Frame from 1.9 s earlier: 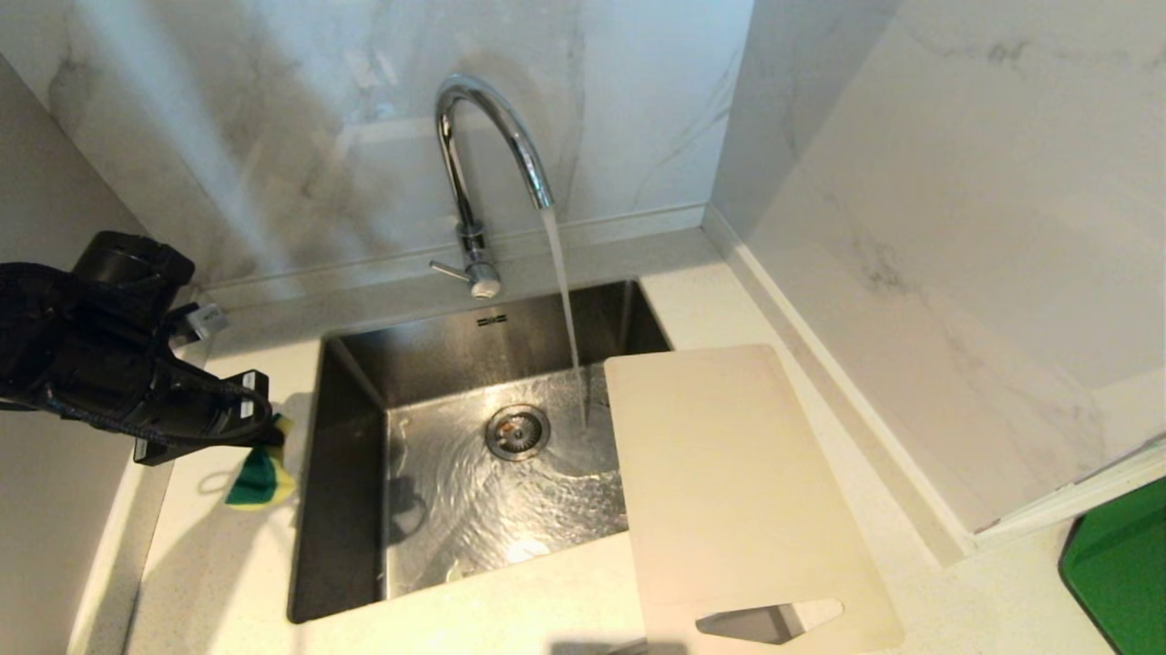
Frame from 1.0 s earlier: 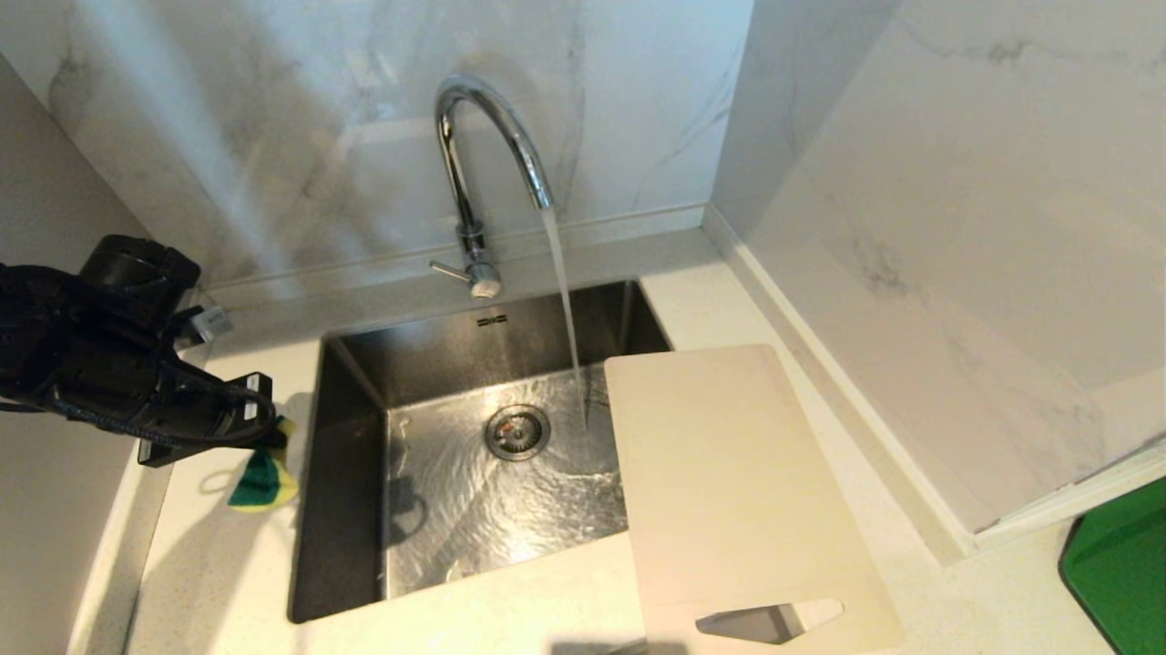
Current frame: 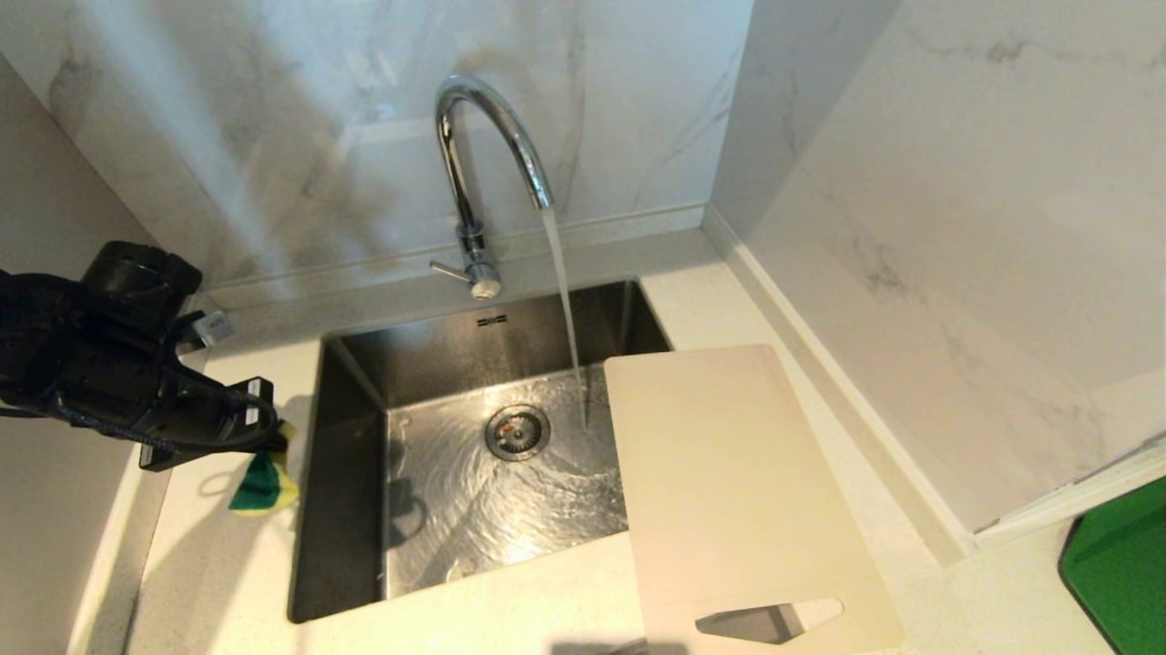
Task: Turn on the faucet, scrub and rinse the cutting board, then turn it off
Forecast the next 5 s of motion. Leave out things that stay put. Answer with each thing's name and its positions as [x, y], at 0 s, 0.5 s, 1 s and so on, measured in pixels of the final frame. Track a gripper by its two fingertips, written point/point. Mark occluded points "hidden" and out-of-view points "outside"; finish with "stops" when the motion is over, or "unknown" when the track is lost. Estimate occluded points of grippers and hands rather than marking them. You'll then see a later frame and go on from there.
green and yellow sponge: [266, 473] [247, 484] [188, 515] [193, 547] [198, 579] [202, 609] stops
robot's left gripper: [275, 450]/[277, 449] [257, 458]/[260, 457] [196, 491]/[199, 490] [170, 546]/[173, 545] [200, 583]/[203, 582] [184, 595]/[227, 582] [150, 576]/[231, 553] [116, 506]/[216, 480] [113, 477]/[205, 457] [150, 470]/[157, 469] [149, 455]/[151, 455]

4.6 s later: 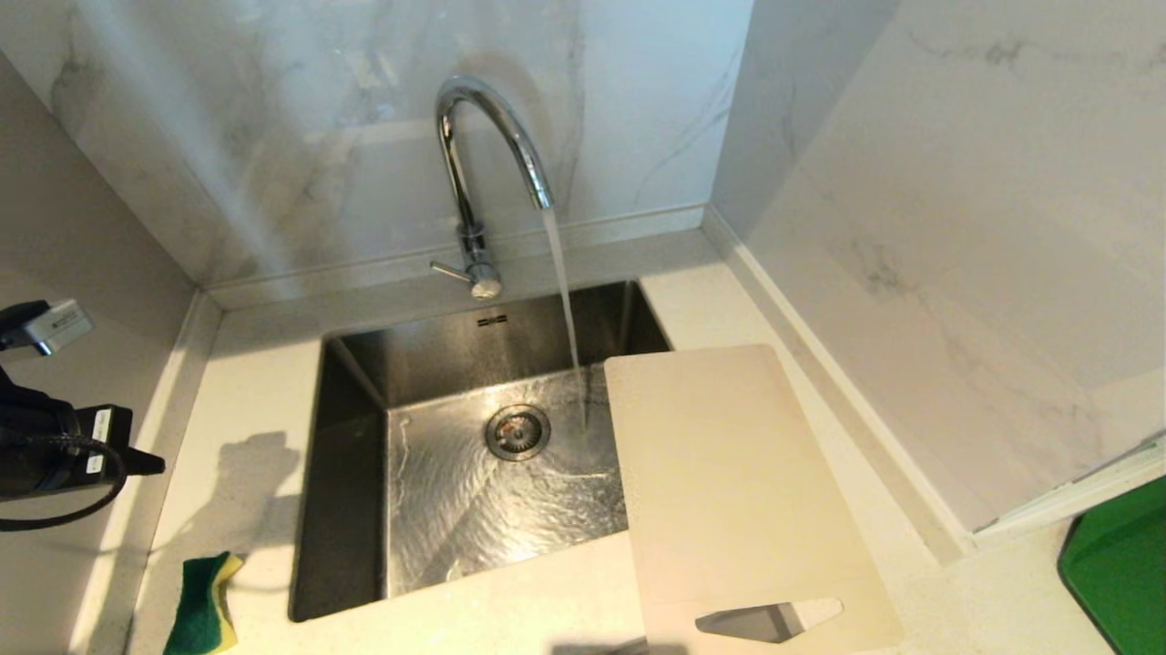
robot's left gripper: [151, 470]/[153, 470] [154, 447]/[156, 446] [205, 371]/[207, 370] [286, 325]/[288, 325] [348, 297]/[349, 296] [394, 268]/[396, 267] [425, 261]/[426, 260] [450, 272]/[451, 271] [459, 266]/[460, 265] [464, 271]/[465, 271] [471, 272]/[472, 272]

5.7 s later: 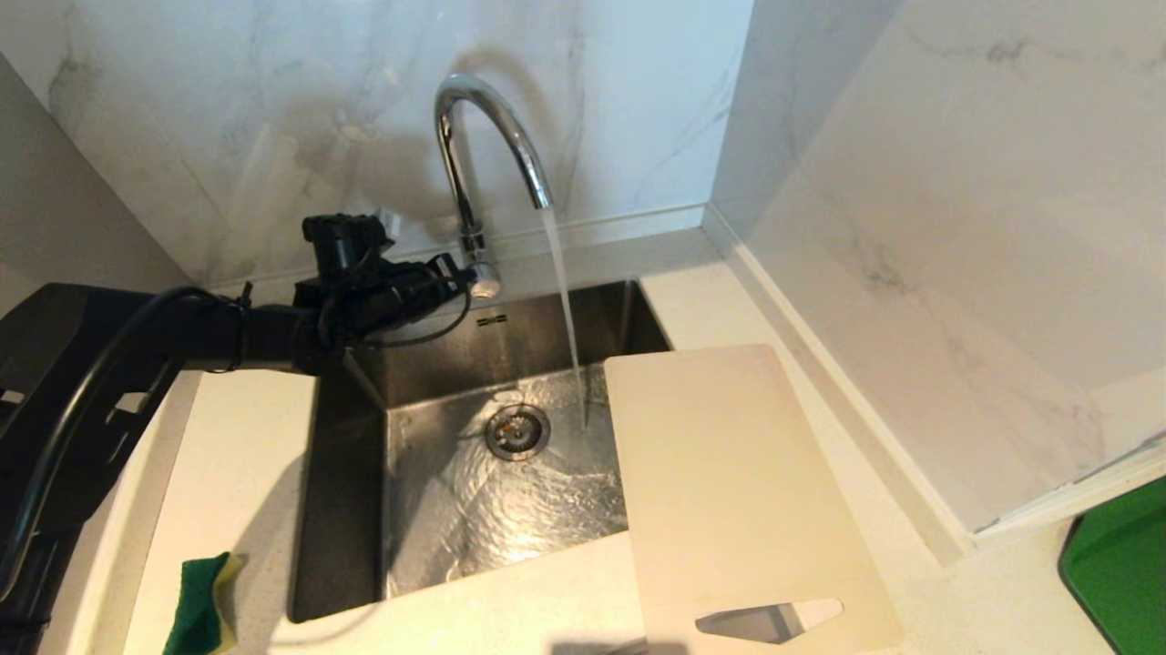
robot's left gripper: [469, 276]/[469, 275] [472, 275]/[473, 275] [474, 270]/[475, 270] [467, 264]/[468, 263] [461, 267]/[462, 266] [450, 260]/[451, 259] [448, 258]/[448, 257] [444, 241]/[445, 240] [432, 211]/[433, 211] [378, 170]/[379, 169] [340, 165]/[341, 165]

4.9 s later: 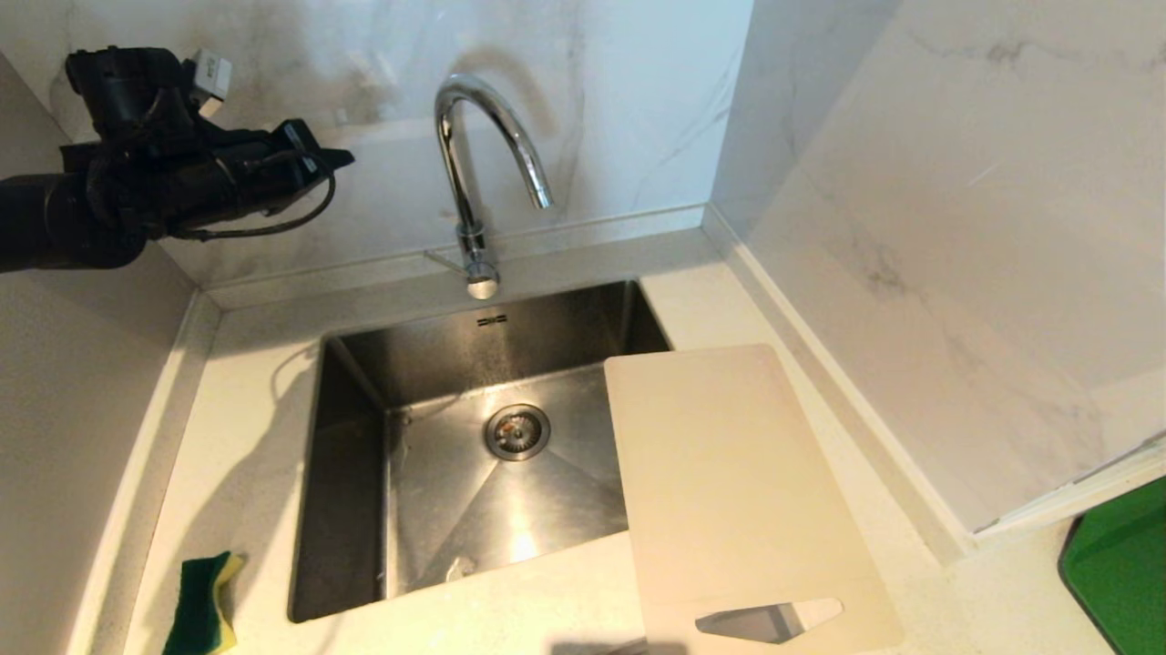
robot's left gripper: [346, 164]/[346, 163] [308, 182]/[309, 181] [264, 241]/[265, 240] [167, 290]/[169, 290] outside outside outside outside outside outside outside

